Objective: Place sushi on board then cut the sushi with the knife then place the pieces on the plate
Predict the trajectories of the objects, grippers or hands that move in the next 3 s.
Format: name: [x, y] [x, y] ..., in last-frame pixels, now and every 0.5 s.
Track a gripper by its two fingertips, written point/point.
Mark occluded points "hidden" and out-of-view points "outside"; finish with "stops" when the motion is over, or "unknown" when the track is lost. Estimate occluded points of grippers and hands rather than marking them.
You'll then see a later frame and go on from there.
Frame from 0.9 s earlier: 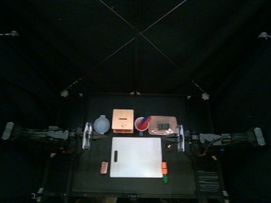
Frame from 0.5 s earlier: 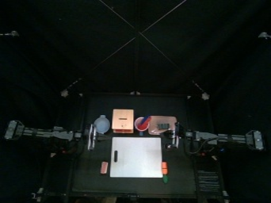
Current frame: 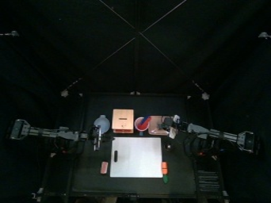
dark green sushi roll: [163, 126] [163, 126] [163, 126] [161, 129] [156, 135] [151, 141] [148, 145]
right gripper: [159, 133]/[163, 123] [163, 133]/[164, 123] [163, 131]/[163, 123] [161, 133]/[161, 126] [157, 139]/[155, 133] [153, 145]/[150, 140] [150, 149]/[147, 144]

